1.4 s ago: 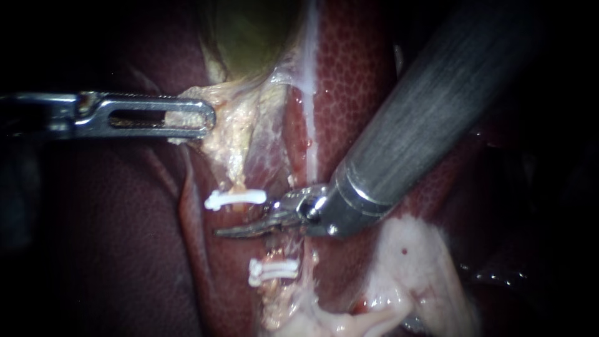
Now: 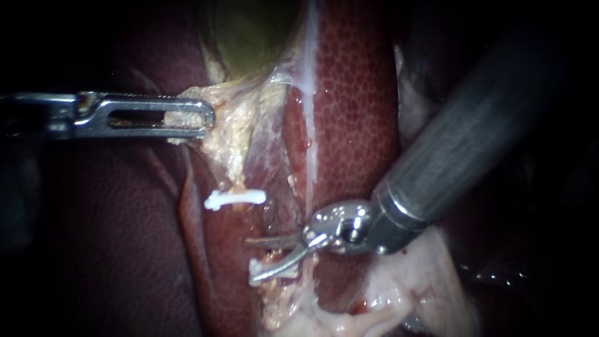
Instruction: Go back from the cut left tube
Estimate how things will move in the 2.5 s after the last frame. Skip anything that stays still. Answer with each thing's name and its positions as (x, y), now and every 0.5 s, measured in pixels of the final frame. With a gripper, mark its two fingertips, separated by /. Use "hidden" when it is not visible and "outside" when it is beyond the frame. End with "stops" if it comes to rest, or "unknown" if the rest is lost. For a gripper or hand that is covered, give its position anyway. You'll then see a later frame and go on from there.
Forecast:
pale gallbladder neck tissue: (227, 134) (227, 134) (227, 134) (244, 137) (261, 139) (263, 139)
white surgical clip: (235, 198) (235, 198) (235, 198) (256, 199) (270, 197) (273, 197)
left gripper: (214, 117)/(211, 123) (214, 117)/(211, 123) (216, 117)/(212, 123) (239, 122)/(235, 127) (268, 129)/(264, 133) (271, 130)/(266, 135)
right gripper: (245, 242)/(251, 281) (300, 204)/(311, 249) (346, 175)/(357, 227) (357, 162)/(363, 215) stops

